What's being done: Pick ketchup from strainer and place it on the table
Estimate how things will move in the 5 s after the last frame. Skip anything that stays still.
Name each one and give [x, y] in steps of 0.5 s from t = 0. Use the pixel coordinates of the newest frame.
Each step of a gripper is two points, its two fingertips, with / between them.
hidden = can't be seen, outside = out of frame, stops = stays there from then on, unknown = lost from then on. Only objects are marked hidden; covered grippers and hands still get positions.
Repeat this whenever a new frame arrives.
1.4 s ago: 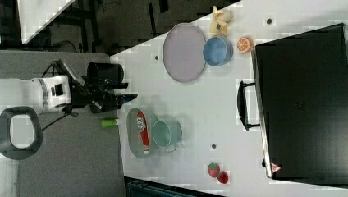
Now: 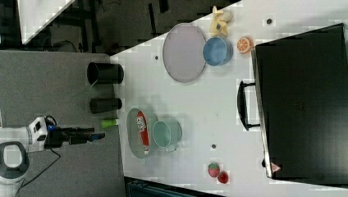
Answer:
red ketchup bottle: [144, 131] [144, 131] [144, 131] [144, 130] [144, 128] [144, 127] [131, 124] [121, 117] [143, 102] [166, 88] [189, 96]
black robot gripper: [105, 135]/[95, 130] [111, 139]/[101, 137] [129, 139]/[120, 139] [146, 138]/[139, 138] [147, 135]/[141, 135] [148, 132]/[142, 132] [136, 130]/[130, 130] [126, 125]/[119, 125] [146, 112]/[139, 109] [167, 99]/[159, 93] [190, 106]/[183, 100]

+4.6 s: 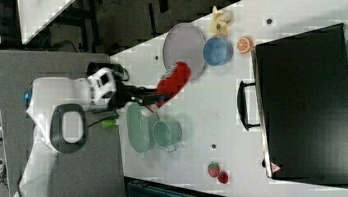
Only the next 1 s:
red ketchup bottle: [169, 86] [191, 97] [209, 109]
black robot gripper: [169, 97]/[162, 91] [192, 107]/[185, 102] [211, 119]/[205, 114]

